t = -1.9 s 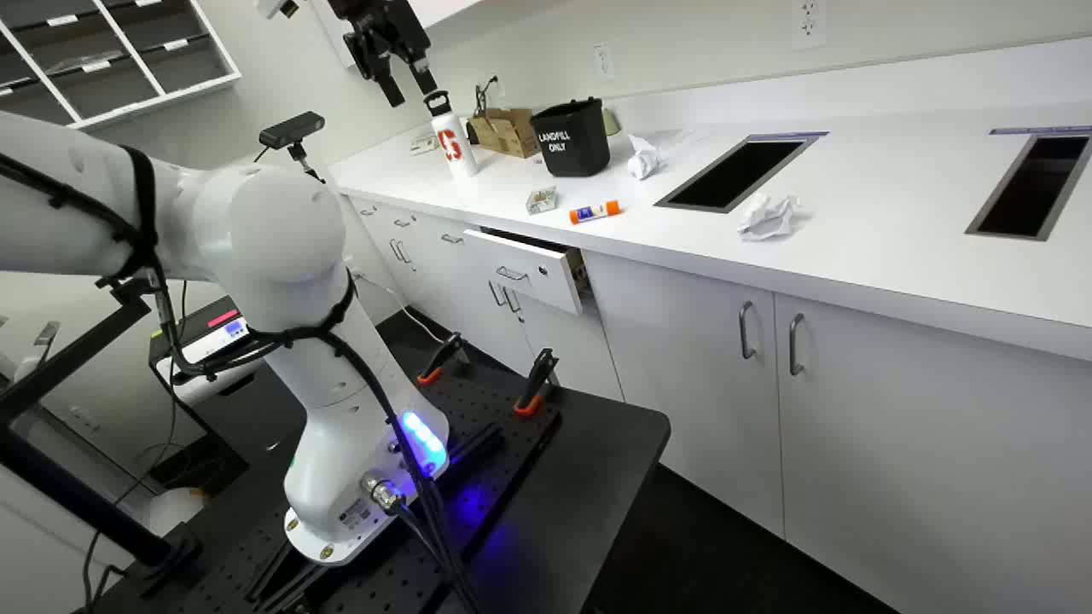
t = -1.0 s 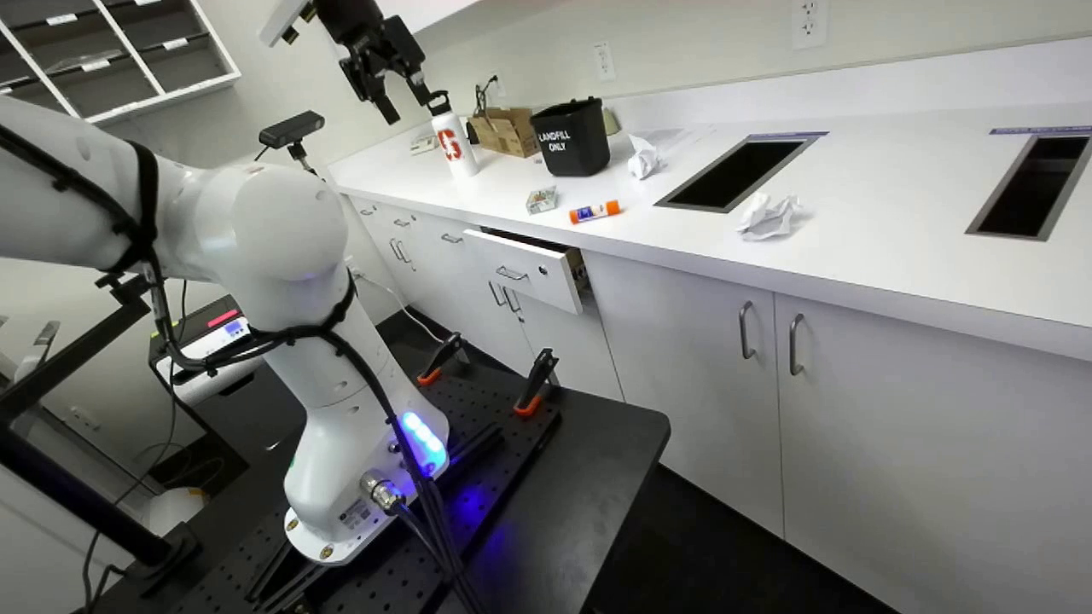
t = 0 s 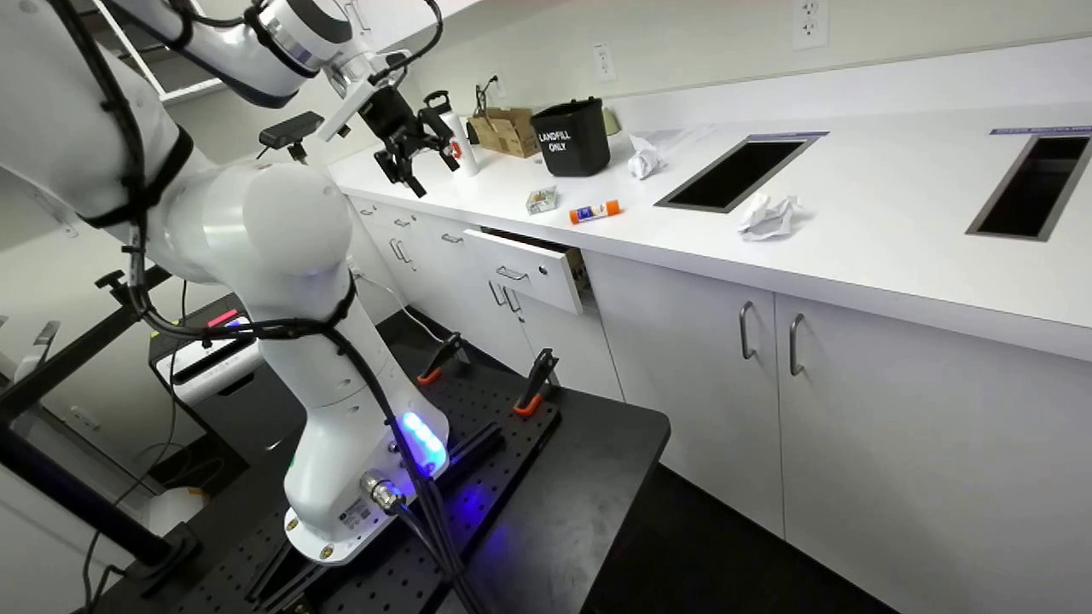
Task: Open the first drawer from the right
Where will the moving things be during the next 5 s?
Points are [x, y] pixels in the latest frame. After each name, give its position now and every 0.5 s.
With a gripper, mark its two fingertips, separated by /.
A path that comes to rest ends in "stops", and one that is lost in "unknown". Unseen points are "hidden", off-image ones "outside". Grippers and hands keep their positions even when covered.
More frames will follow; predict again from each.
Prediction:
gripper: [456, 170]/[424, 195] [460, 170]/[430, 199] [473, 199]/[450, 232] [479, 239]/[458, 269] [480, 242]/[459, 272] [477, 251]/[461, 283] [478, 262]/[470, 294] [480, 266]/[473, 298] [482, 264]/[482, 296] [494, 259]/[500, 290] [498, 258]/[504, 289]

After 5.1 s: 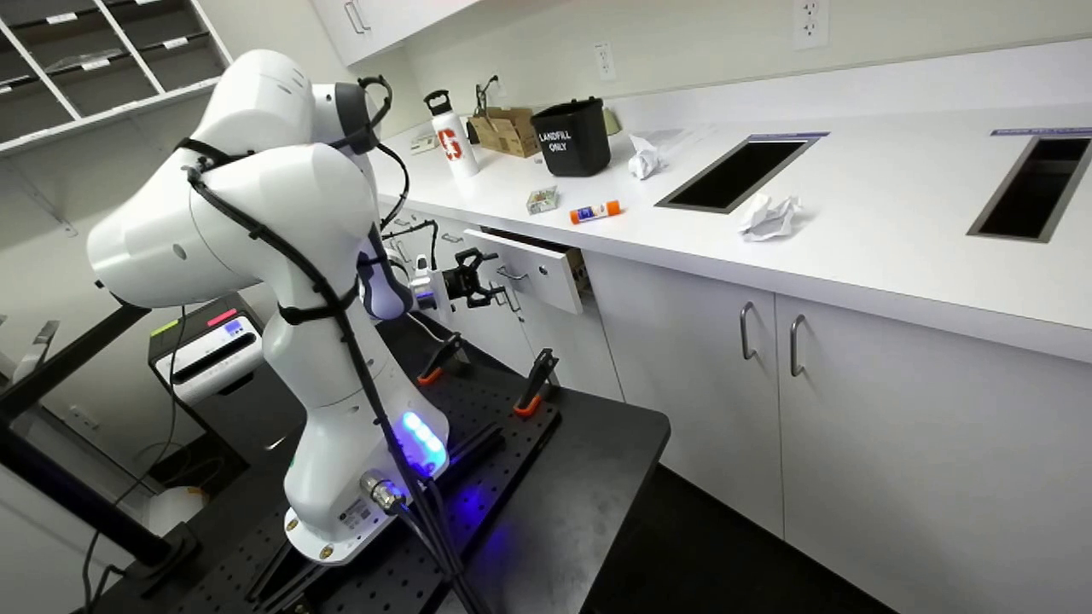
white drawer with metal handle: [529, 266] [529, 266] [529, 266] [529, 266] [529, 266] [516, 274] [502, 283] [497, 286] stops
gripper: [498, 258]/[504, 288] [495, 256]/[505, 286] [499, 257]/[510, 286] [506, 260]/[513, 278] [509, 269]/[511, 272] [492, 280]/[494, 283] [462, 301]/[463, 304] [431, 322]/[433, 325] [427, 323]/[433, 335] [438, 309]/[438, 336] [433, 297]/[424, 327]

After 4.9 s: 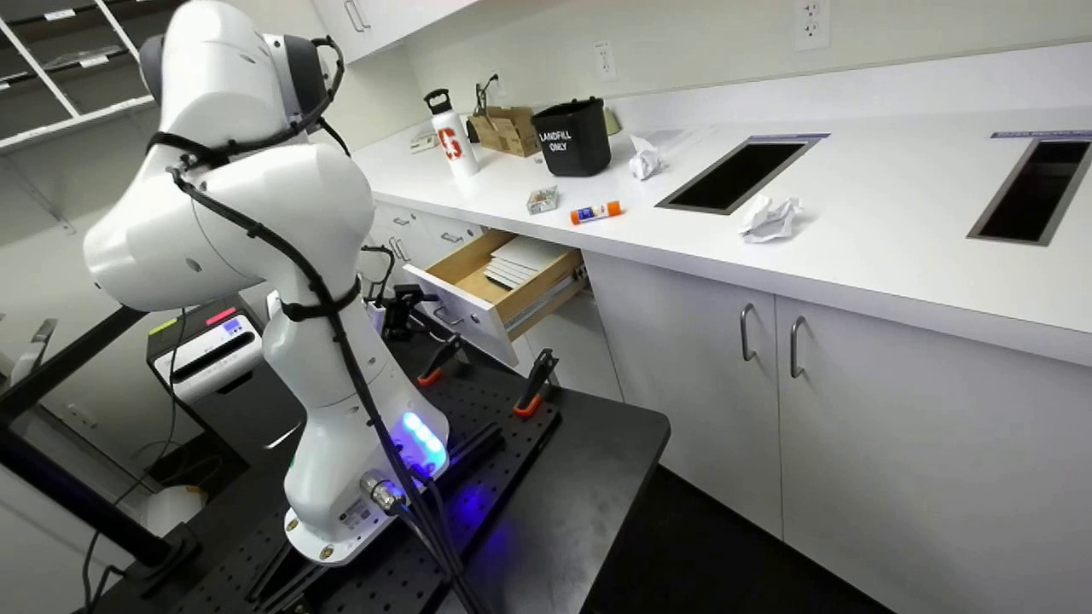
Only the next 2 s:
gripper: [436, 300]/[429, 329] [429, 295]/[420, 324] [409, 281]/[397, 308] [401, 251]/[387, 276] [401, 230]/[387, 251]

